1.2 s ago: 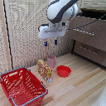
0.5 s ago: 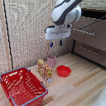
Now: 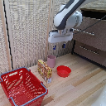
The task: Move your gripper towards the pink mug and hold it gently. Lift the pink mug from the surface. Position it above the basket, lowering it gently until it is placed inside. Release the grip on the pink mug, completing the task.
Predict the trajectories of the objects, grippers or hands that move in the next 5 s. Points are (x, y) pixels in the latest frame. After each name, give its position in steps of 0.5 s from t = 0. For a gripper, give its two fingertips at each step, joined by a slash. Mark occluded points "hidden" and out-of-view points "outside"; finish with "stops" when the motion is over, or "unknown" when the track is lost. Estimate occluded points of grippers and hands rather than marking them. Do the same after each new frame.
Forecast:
pink mug: (51, 61) (51, 61) (51, 61) (52, 62) (53, 61) (54, 58) (56, 54) (58, 49) (60, 39) (60, 31) (57, 26)
gripper: (63, 47)/(55, 49) (63, 52)/(56, 53) (61, 55)/(54, 57) (61, 59)/(54, 60) (60, 62)/(57, 63) (58, 61)/(58, 61) (60, 55)/(60, 55) (63, 49)/(62, 49) (65, 39)/(64, 39) (66, 30)/(66, 30) (64, 25)/(63, 25)

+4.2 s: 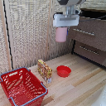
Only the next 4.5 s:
pink mug: (61, 34) (59, 29) (56, 23) (51, 21) (39, 35) (27, 54) (21, 70) (19, 82) (21, 91) (22, 95)
gripper: (65, 35)/(65, 35) (66, 28)/(65, 28) (62, 24)/(61, 24) (55, 24)/(55, 24) (45, 35)/(44, 35) (34, 51)/(34, 51) (27, 68)/(26, 68) (25, 80)/(25, 80) (27, 85)/(27, 86) (29, 84)/(21, 87)

